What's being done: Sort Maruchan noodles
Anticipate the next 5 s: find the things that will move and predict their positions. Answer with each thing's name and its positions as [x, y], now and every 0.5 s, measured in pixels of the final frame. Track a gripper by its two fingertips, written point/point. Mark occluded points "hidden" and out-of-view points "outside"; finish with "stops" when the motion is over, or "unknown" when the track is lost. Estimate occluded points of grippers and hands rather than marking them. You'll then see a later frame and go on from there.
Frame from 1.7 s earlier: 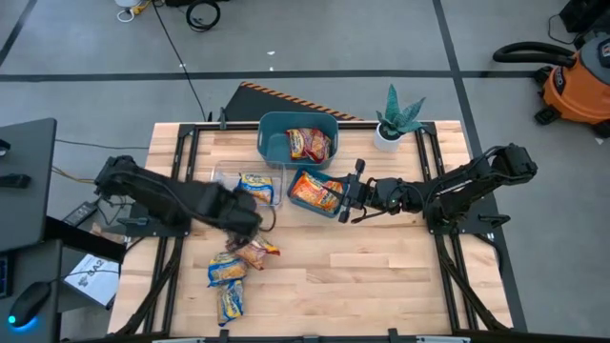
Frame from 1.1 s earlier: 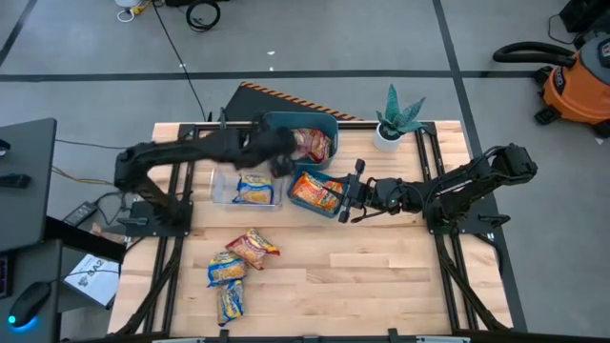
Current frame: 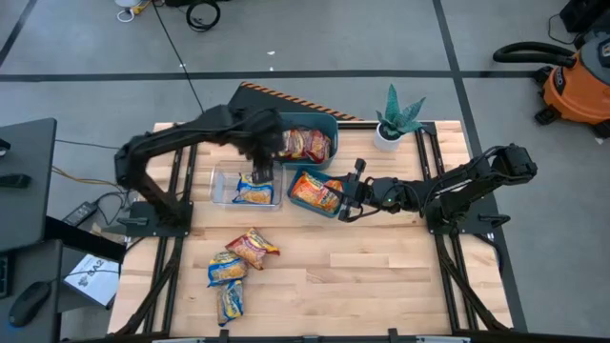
red noodle packet: [253, 249] [253, 249] hidden hidden hidden hidden [284, 135] stops
robot's left gripper: [271, 159]/[273, 168] [274, 229]/[276, 238] [270, 246]/[272, 255] [262, 247]/[262, 249] [282, 201]/[282, 201] [290, 125]/[290, 125] [277, 134]/[278, 141] [278, 186]/[279, 197] [256, 236]/[256, 248] [241, 277]/[245, 288] [235, 277]/[238, 288]

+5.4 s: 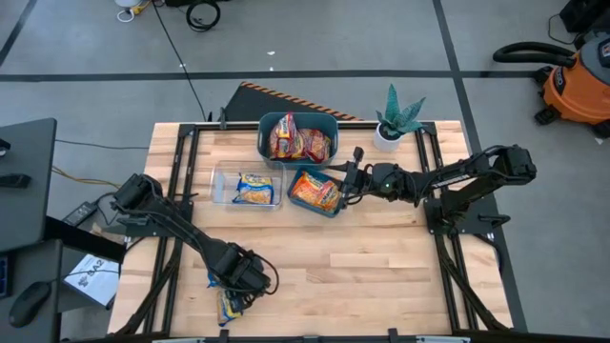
blue noodle packet: [230, 302] [234, 296] [239, 213] [233, 197] [230, 186] [233, 183] [230, 182] stops
robot's left gripper: [233, 283]/[236, 293] [238, 283]/[238, 283] [241, 199]/[241, 199] [228, 170]/[228, 170] [223, 162]/[223, 162] [238, 172]/[239, 174] [247, 173]/[251, 180] [253, 207]/[257, 217] [250, 249]/[254, 259] [246, 255]/[248, 265] [233, 262]/[237, 269]

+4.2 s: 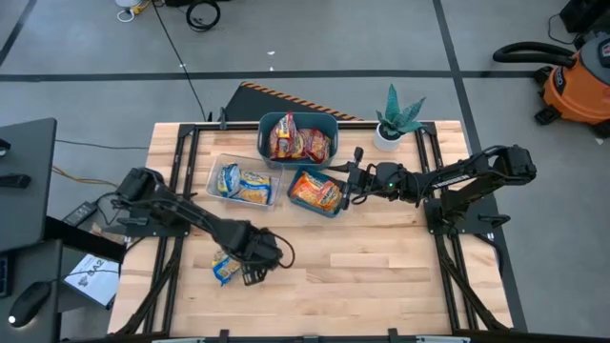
blue noodle packet: [231, 261] [230, 261] [229, 260] [229, 260] [229, 260] hidden [242, 235] [249, 214] [256, 194] stops
robot's left gripper: [252, 253]/[254, 263] [245, 256]/[246, 263] [222, 276]/[228, 282] [222, 285]/[232, 295] [221, 286]/[224, 290] [220, 271]/[220, 271] [242, 207]/[242, 207] [263, 156]/[263, 156] [250, 183]/[250, 183] [235, 195]/[238, 200] [237, 184]/[241, 192]
robot's right gripper: [322, 175]/[324, 168] [322, 175]/[324, 168] [322, 172]/[325, 165] [323, 162]/[325, 155] [322, 162]/[325, 155] [322, 163]/[324, 156] [322, 163]/[324, 156] [322, 164]/[324, 157] [322, 166]/[324, 159] stops

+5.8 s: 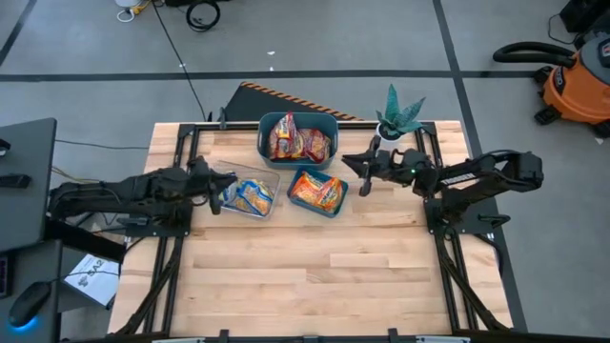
robot's right gripper: [341, 159]/[341, 156] [362, 163]/[362, 161] [365, 165]/[365, 164] stops

